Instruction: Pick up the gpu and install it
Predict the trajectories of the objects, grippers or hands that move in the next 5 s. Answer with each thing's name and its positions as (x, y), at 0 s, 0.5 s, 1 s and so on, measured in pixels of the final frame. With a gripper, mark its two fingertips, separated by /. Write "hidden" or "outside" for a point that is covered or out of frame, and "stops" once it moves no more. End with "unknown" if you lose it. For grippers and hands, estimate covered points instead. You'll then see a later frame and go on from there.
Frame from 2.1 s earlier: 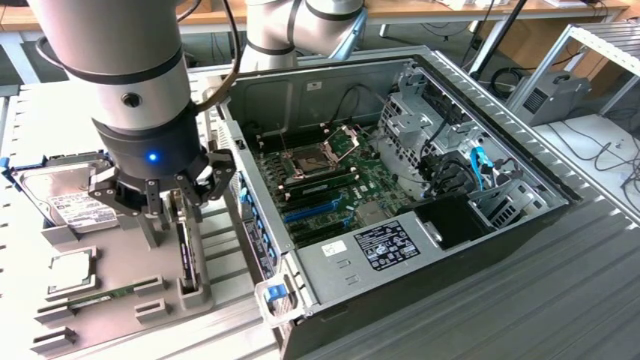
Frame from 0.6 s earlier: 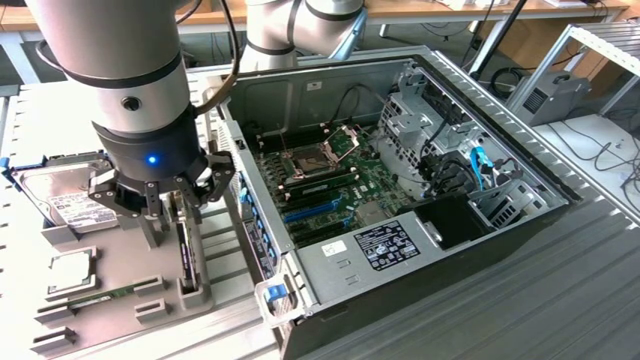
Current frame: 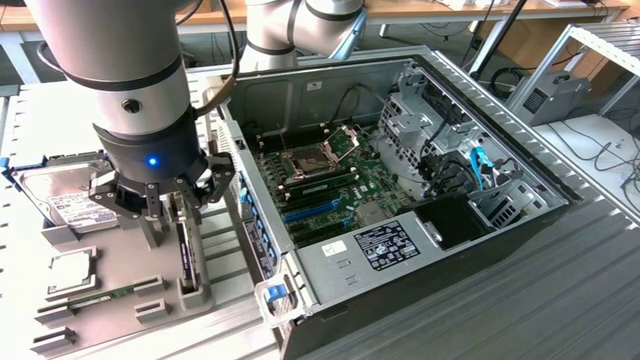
gripper: (198, 222)/(170, 228) (198, 222)/(170, 228) (197, 222)/(170, 229) (198, 227)/(170, 233) (197, 226)/(171, 232) (198, 234)/(173, 240) (198, 236)/(173, 242) (198, 236)/(173, 242) (197, 236)/(174, 242) (192, 238)/(180, 241) (192, 238)/(180, 241)

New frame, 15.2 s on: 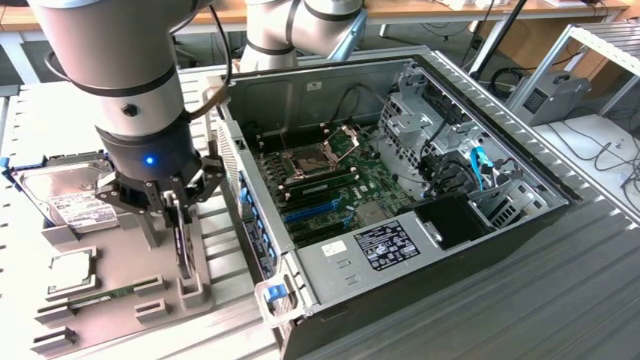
gripper: (187, 221)/(174, 224) (187, 219)/(173, 222) (186, 218)/(173, 221) (186, 217)/(173, 220) (186, 216)/(172, 219) (185, 214)/(172, 217) (185, 213)/(171, 216) (185, 212)/(171, 215) stops

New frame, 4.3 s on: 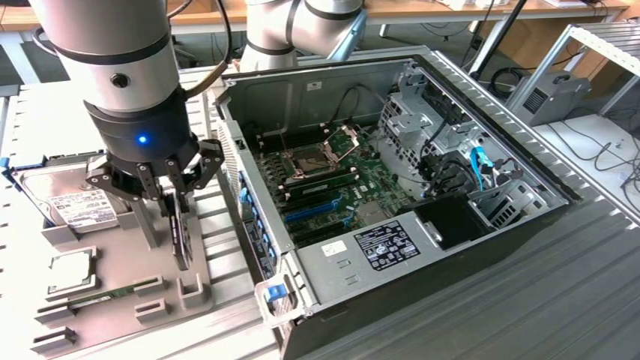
graphics card: (177, 223) (177, 222) (177, 221) (177, 220) (176, 218) (176, 217) (175, 215) (175, 214) stops
gripper: (184, 210)/(170, 213) (184, 209)/(170, 211) (183, 207)/(169, 210) (183, 206)/(169, 209) (183, 205)/(168, 208) (182, 203)/(168, 206) (182, 202)/(167, 205) (181, 200)/(167, 203) (181, 199)/(166, 202) stops

